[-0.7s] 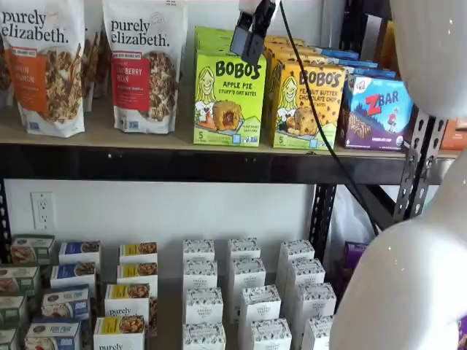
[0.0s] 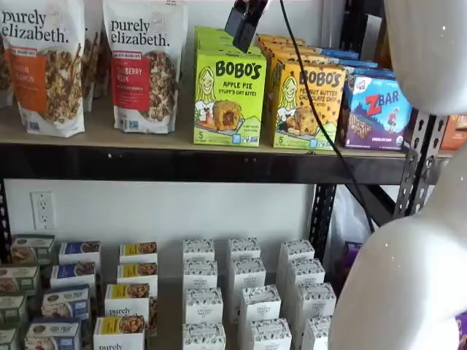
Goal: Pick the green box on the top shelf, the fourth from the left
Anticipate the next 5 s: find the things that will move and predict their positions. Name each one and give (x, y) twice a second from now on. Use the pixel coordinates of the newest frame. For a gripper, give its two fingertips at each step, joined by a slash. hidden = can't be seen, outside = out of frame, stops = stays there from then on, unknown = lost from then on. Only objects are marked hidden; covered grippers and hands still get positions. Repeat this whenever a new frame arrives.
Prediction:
robot gripper: (240, 50)/(231, 34) (241, 59)/(232, 41) (241, 67)/(233, 48) (242, 75)/(234, 54) (242, 80)/(236, 57) (243, 86)/(238, 62) (243, 87)/(238, 65) (241, 87)/(238, 67) stops

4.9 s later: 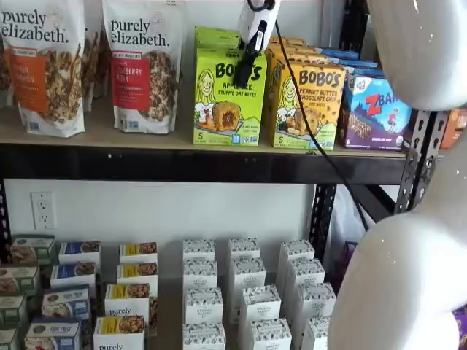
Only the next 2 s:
green Bobo's apple pie box: (229, 97) (230, 93) (231, 88) (250, 80) (262, 75)
robot gripper: (239, 86)/(237, 70) (240, 81)/(238, 65) (242, 75)/(239, 59) (263, 67)/(258, 51) (275, 62)/(270, 46)

